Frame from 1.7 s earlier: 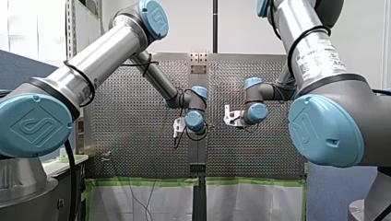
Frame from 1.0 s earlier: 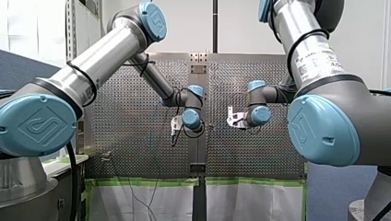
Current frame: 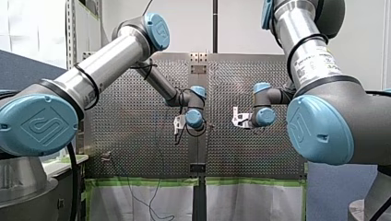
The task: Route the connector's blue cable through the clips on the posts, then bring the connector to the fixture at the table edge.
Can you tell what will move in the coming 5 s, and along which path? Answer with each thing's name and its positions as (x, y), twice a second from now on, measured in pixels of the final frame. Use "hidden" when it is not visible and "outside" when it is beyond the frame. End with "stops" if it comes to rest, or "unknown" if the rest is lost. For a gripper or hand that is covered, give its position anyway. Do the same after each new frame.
robot's left gripper: (200, 126) (200, 126) (199, 125) (199, 124) (202, 123) (198, 127) (201, 127) (208, 127) (213, 127) (213, 128) (217, 119)

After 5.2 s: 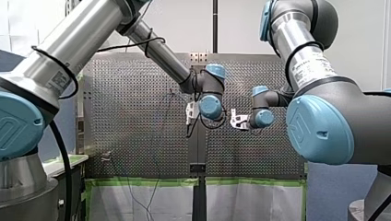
thin blue cable with connector: (169, 147) (169, 145) (169, 145) (169, 145) (168, 145) (168, 146) (168, 148) (170, 147) (173, 145) (178, 140) (183, 132)
robot's left gripper: (218, 115) (214, 106) (209, 99) (203, 91) (194, 86) (183, 84) (177, 108) (168, 122) (169, 118) (167, 118) (164, 118)
robot's right gripper: (241, 125) (241, 125) (242, 125) (241, 126) (241, 126) (241, 126) (241, 127) (249, 122) (255, 108) (265, 97) (281, 84)

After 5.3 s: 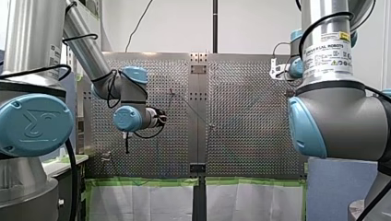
robot's right gripper: (289, 75) (302, 79) (299, 85) (293, 93) (294, 94) (291, 95) stops

